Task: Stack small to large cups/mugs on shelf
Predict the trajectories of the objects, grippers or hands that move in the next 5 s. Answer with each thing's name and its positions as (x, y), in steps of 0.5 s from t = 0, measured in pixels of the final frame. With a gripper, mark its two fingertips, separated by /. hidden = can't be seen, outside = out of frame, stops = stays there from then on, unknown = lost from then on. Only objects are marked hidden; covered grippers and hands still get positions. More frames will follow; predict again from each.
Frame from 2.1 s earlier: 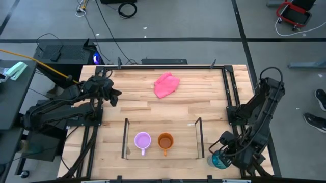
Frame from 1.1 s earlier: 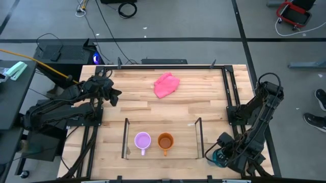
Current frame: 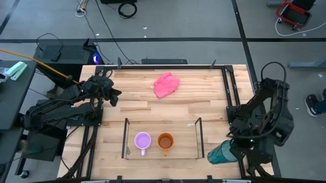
teal translucent cup: (223, 154) (212, 145) (198, 126) (191, 132) (190, 136) (191, 139) stops
robot's right gripper: (232, 146)/(232, 146) (222, 136)/(222, 136) (206, 117)/(206, 117) (197, 122)/(197, 122) (193, 129)/(193, 129) (192, 131)/(193, 131) (192, 132)/(192, 132) stops

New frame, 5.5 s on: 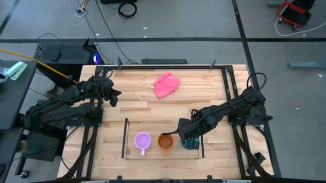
robot's left gripper: (121, 93)/(121, 93) (121, 93)/(121, 93) (121, 93)/(121, 93) (121, 93)/(121, 93) (121, 93)/(121, 93) (122, 91)/(122, 91) (123, 89)/(124, 90) (128, 90)/(128, 91) (131, 101)/(131, 101) (130, 93)/(130, 94) (116, 68)/(117, 68)
robot's right gripper: (190, 133)/(190, 132) (190, 134)/(191, 132) (190, 133)/(190, 131) (190, 132)/(191, 130) (191, 130)/(191, 128) (201, 128)/(201, 125) (213, 126)/(213, 123) (220, 167)/(219, 163) (226, 173)/(223, 171) (236, 150)/(233, 147) (229, 114)/(228, 111)

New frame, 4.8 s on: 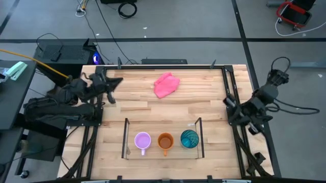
robot's left gripper: (124, 80)/(124, 80) (109, 58)/(110, 58) (102, 55)/(103, 55) (104, 59)/(105, 59) (103, 66)/(104, 66) (104, 66)/(104, 66) (100, 66)/(101, 66) (101, 67)/(102, 67) (103, 68)/(104, 68) (107, 71)/(108, 71) (109, 73)/(110, 74)
robot's right gripper: (231, 127)/(228, 124) (228, 101)/(227, 99) (220, 95)/(220, 92) (216, 102)/(215, 99) (212, 107)/(211, 105) (210, 109)/(210, 107) (214, 106)/(214, 104) (218, 104)/(218, 102) (215, 107)/(215, 105) (213, 109)/(212, 107) (206, 114)/(206, 112)

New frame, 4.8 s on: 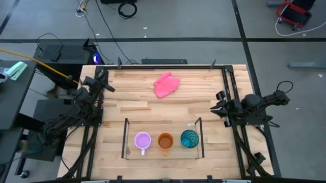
robot's right gripper: (211, 110)/(210, 108) (205, 116)/(204, 114) stops

